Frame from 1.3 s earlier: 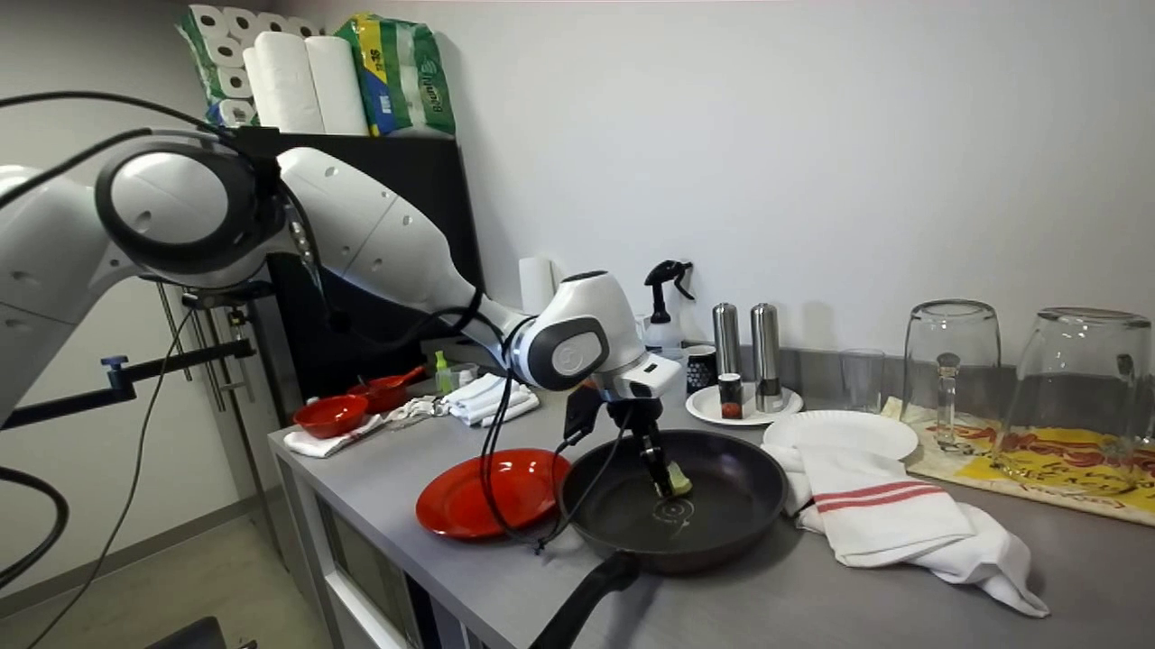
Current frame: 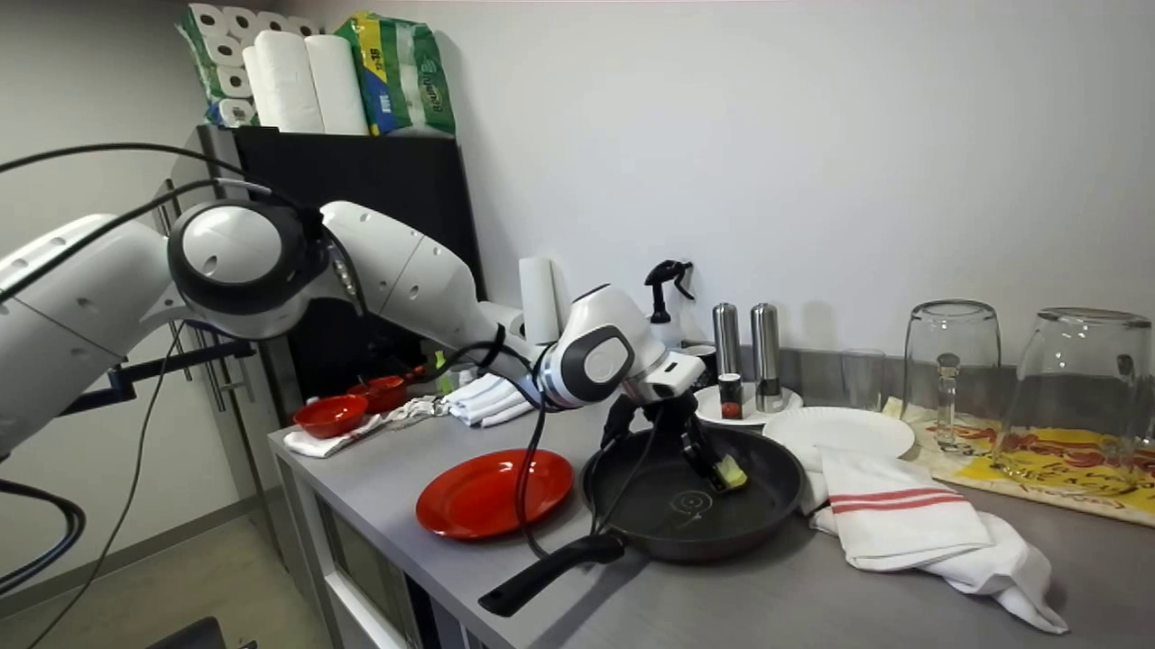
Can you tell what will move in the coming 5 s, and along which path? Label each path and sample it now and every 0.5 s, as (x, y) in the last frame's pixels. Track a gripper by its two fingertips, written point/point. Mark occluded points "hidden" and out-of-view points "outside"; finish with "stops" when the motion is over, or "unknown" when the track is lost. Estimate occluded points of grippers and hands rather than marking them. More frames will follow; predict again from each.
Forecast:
yellow-green sponge: (725, 474) (707, 494) (689, 514) (663, 527) (617, 511) (657, 507) (697, 502) (711, 499) (673, 498) (636, 499) (644, 512)
gripper: (725, 490)/(720, 469) (714, 527)/(711, 506) (705, 558)/(703, 535) (657, 545)/(653, 522) (606, 527)/(598, 504) (636, 523)/(620, 504) (707, 512)/(689, 492) (723, 516)/(708, 495) (679, 513)/(665, 492) (640, 514)/(625, 490) (645, 531)/(627, 511)

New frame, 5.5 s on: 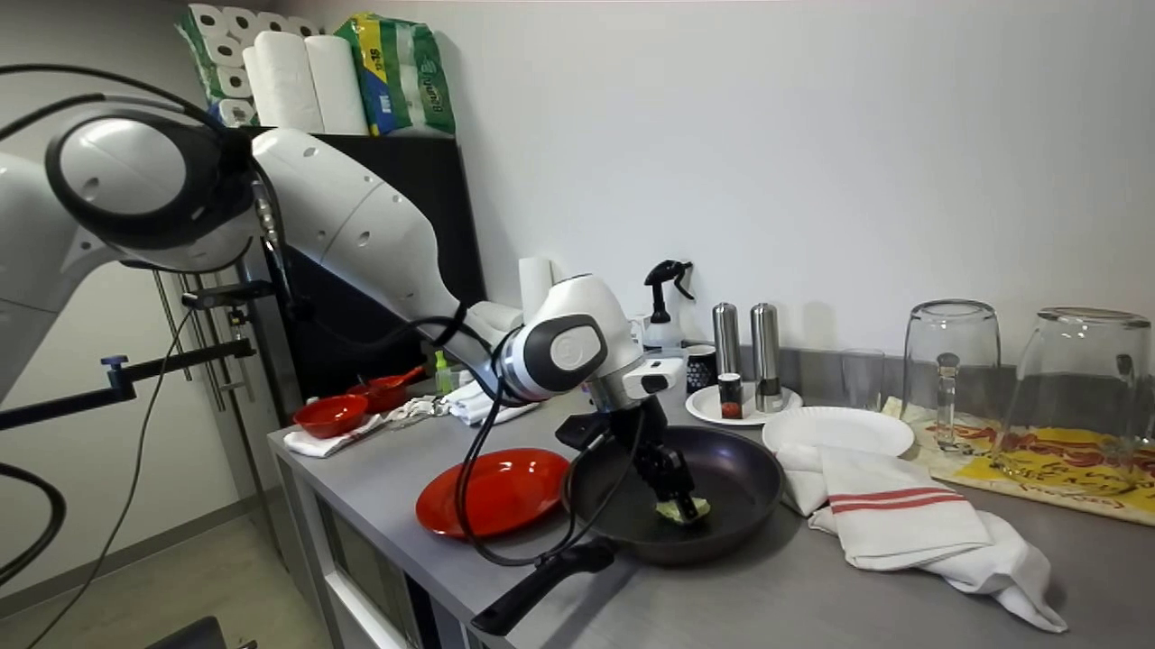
yellow-green sponge: (682, 508) (667, 495) (650, 488) (650, 493) (663, 506) (676, 518) (659, 505) (643, 490) (672, 489) (698, 494) (690, 501)
black frying pan: (662, 501) (662, 501) (662, 501) (672, 509) (689, 522) (706, 535) (695, 527) (679, 517) stops
gripper: (692, 520)/(672, 510) (676, 509)/(660, 493) (652, 499)/(639, 481) (647, 507)/(633, 490) (667, 529)/(651, 514) (686, 534)/(670, 520) (666, 517)/(650, 504) (642, 503)/(628, 489) (670, 500)/(663, 481) (718, 517)/(716, 494) (723, 535)/(724, 511)

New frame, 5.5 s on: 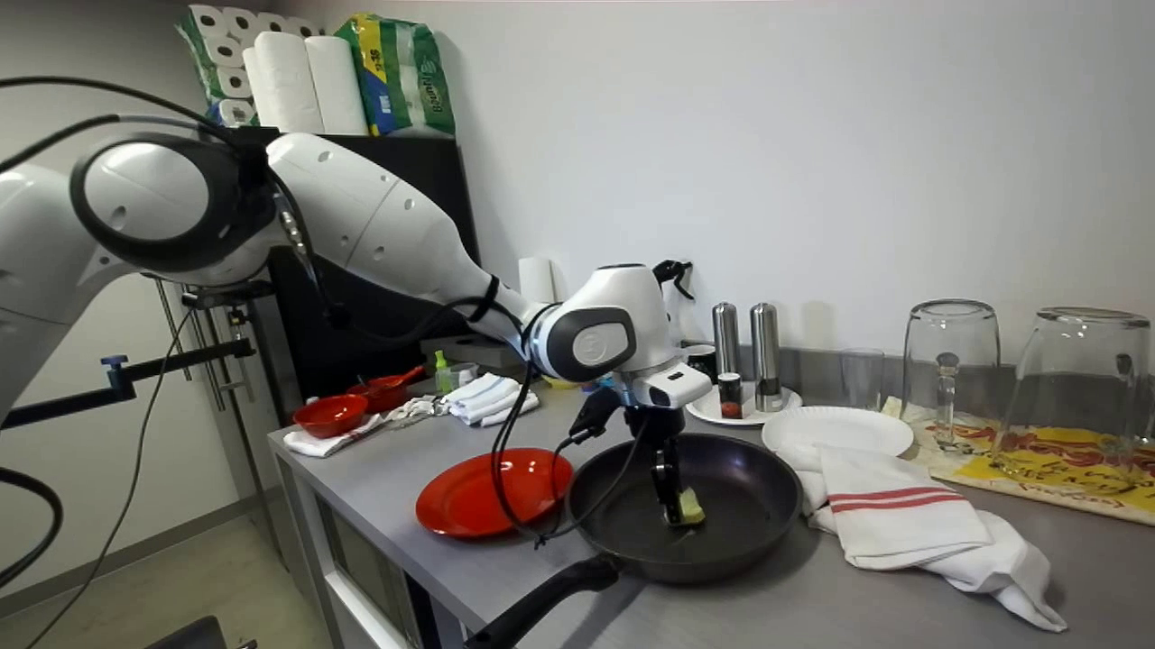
yellow-green sponge: (682, 508) (650, 506) (676, 523) (692, 529) (681, 522) (670, 514) (690, 521) (712, 529) (733, 536) (737, 539) (703, 520)
black frying pan: (675, 516) (675, 516) (693, 526) (701, 529) (695, 525) (690, 521) (697, 526) (706, 532) (713, 537) (711, 536) (698, 528)
gripper: (679, 525)/(679, 502) (634, 519)/(631, 499) (666, 535)/(665, 515) (721, 565)/(724, 541) (723, 568)/(728, 543) (668, 535)/(672, 512) (653, 519)/(644, 497) (683, 526)/(660, 511) (756, 550)/(726, 539) (752, 559)/(725, 537) (722, 546)/(700, 516)

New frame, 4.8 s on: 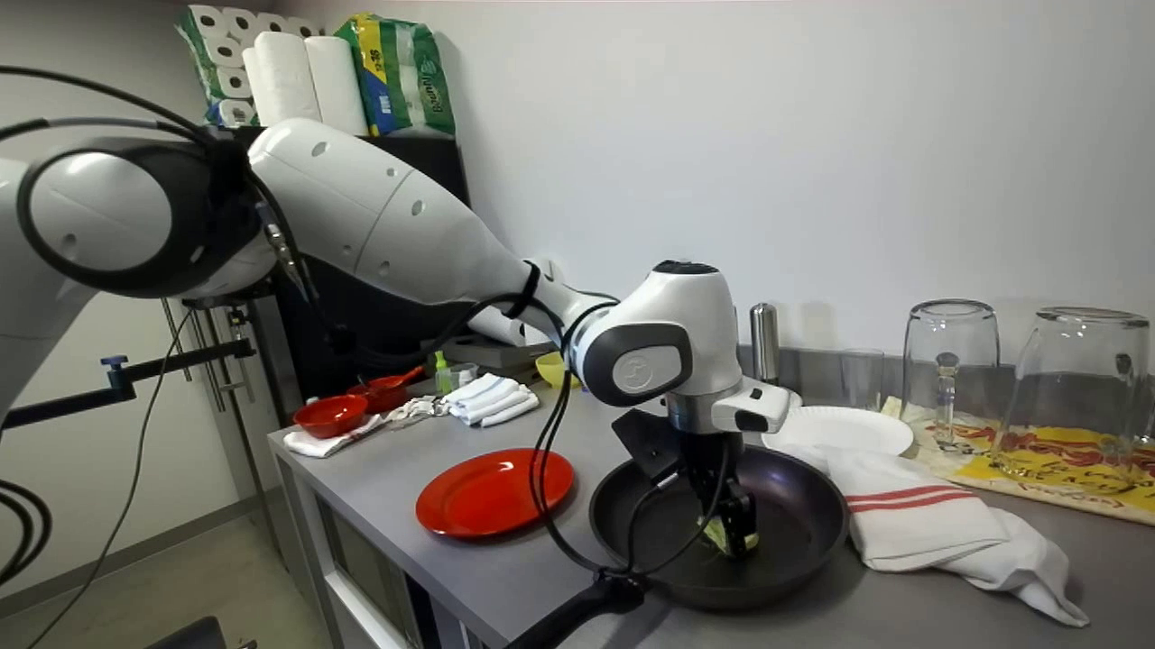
yellow-green sponge: (727, 535) (666, 497) (651, 493) (675, 514) (714, 547) (733, 562) (737, 542) (740, 527) (741, 528) (747, 537) (761, 562)
black frying pan: (707, 534) (684, 518) (681, 519) (693, 527) (708, 539) (715, 543) stops
gripper: (739, 557)/(715, 528) (681, 520)/(659, 493) (654, 510)/(630, 485) (692, 537)/(666, 509) (729, 573)/(703, 539) (752, 601)/(727, 562) (779, 602)/(758, 565) (737, 536)/(720, 511) (725, 527)/(709, 504) (761, 566)/(750, 537) (772, 596)/(770, 561)

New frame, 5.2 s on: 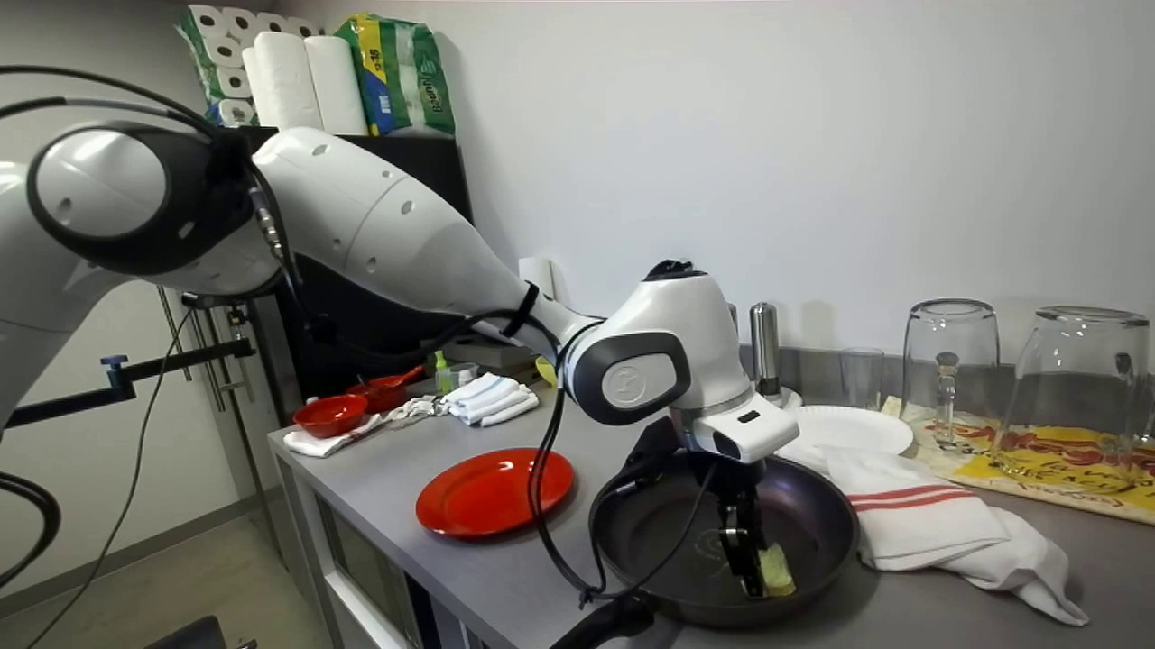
yellow-green sponge: (767, 572) (714, 555) (671, 541) (670, 510) (677, 485) (719, 490) (763, 508) (792, 530) (777, 557) (716, 570) (657, 550)
black frying pan: (716, 544) (716, 544) (716, 544) (711, 541) (702, 521) (702, 521) (700, 521) (701, 525) stops
gripper: (761, 597)/(762, 561) (717, 578)/(706, 545) (679, 560)/(658, 533) (679, 528)/(654, 510) (688, 497)/(665, 483) (728, 502)/(708, 485) (768, 521)/(751, 500) (800, 549)/(783, 524) (783, 587)/(771, 556) (717, 604)/(710, 571) (662, 575)/(653, 547)

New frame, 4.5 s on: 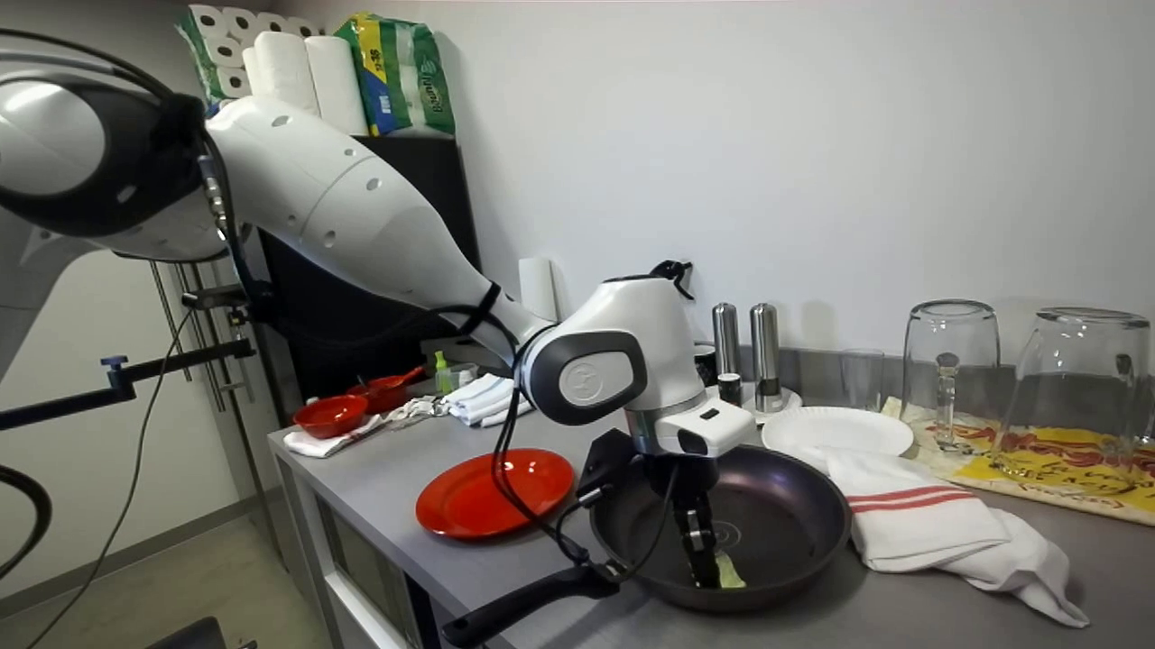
yellow-green sponge: (720, 572) (661, 551) (656, 529) (675, 511) (724, 501) (750, 498) (765, 523) (752, 547) (728, 545) (735, 545) (742, 546)
gripper: (722, 605)/(714, 571) (665, 578)/(656, 549) (637, 536)/(624, 516) (679, 526)/(666, 506) (728, 517)/(718, 496) (748, 511)/(742, 489) (766, 539)/(758, 516) (764, 587)/(758, 560) (686, 535)/(681, 510) (657, 512)/(650, 490) (731, 558)/(723, 533)

